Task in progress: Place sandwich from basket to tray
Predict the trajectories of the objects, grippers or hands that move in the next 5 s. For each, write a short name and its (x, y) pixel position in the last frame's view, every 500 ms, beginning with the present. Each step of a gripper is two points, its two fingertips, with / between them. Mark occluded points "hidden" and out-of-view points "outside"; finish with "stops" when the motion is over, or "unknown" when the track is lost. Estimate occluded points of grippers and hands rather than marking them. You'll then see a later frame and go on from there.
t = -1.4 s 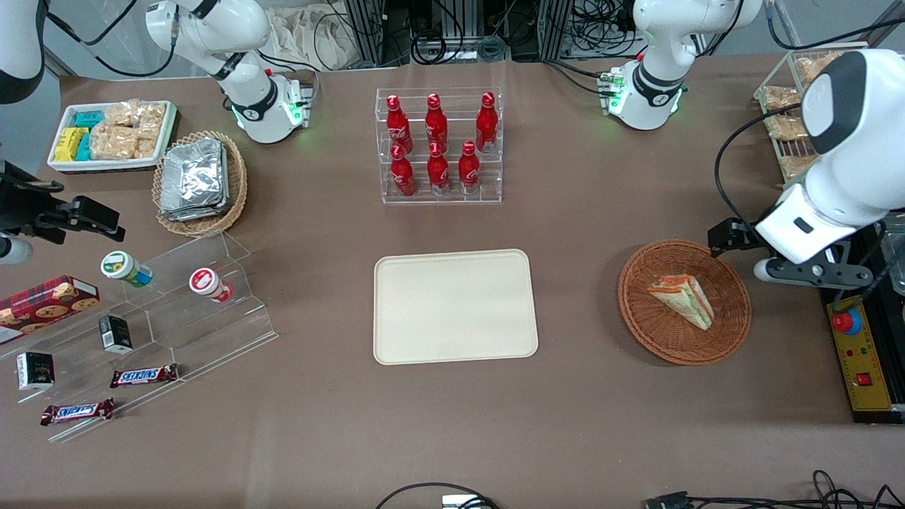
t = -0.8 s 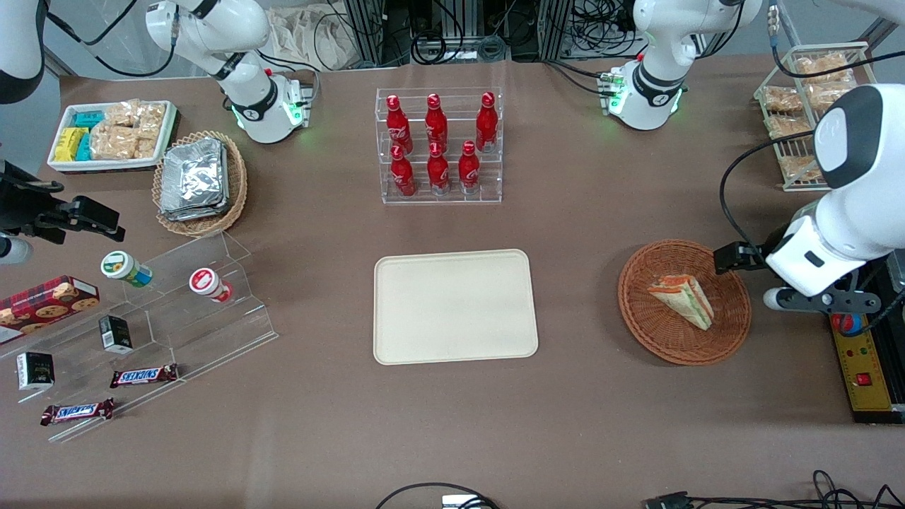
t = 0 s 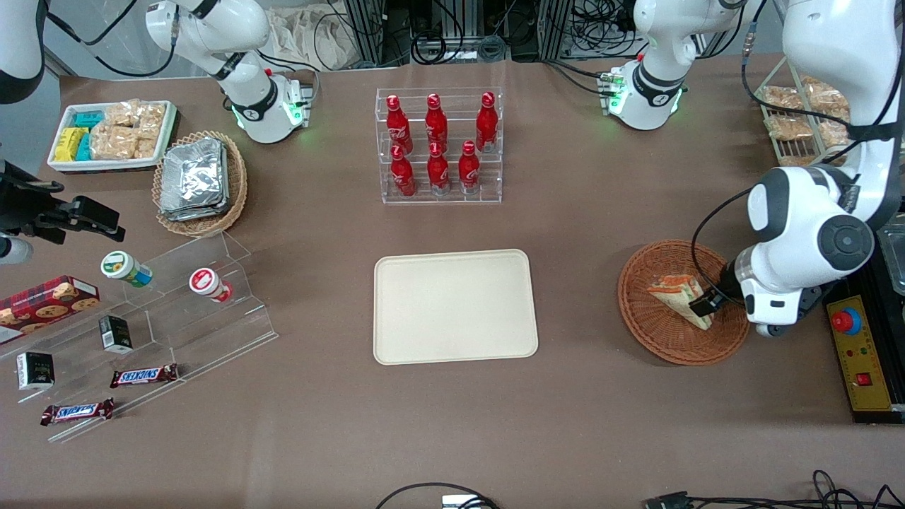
triangular wrapped sandwich: (683, 298) (683, 298) (686, 297) (692, 295) (703, 292) (685, 283) (635, 274) hidden hidden hidden hidden
gripper: (695, 305)/(723, 277) (690, 302)/(713, 274) (678, 304)/(699, 277) (682, 303)/(691, 290) (715, 288)/(721, 283) (671, 278)/(681, 275) (613, 272)/(623, 270) (526, 288)/(535, 286) (501, 292)/(509, 290) (500, 293)/(508, 293) (491, 295)/(520, 294)

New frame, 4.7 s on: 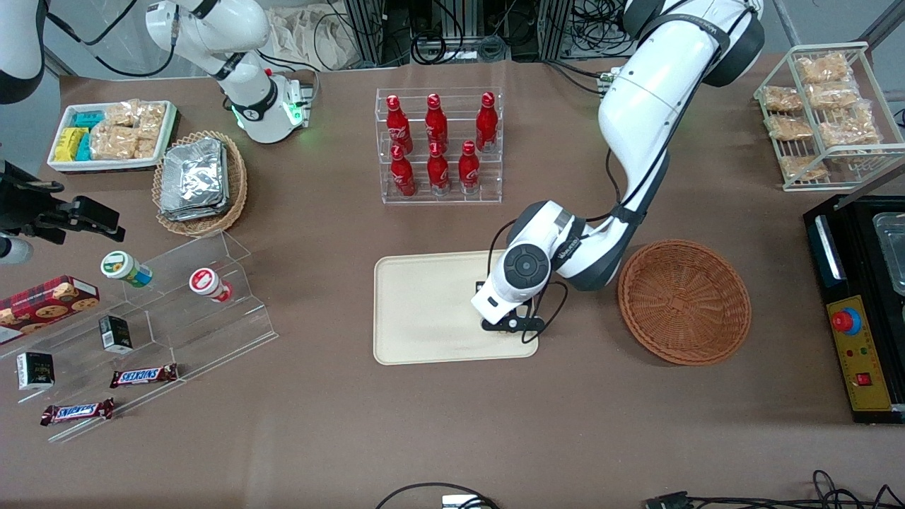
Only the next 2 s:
gripper: (498, 294)/(511, 294) (495, 295)/(534, 294) (565, 271)/(609, 273) (668, 253)/(716, 252) (727, 262)/(777, 257)

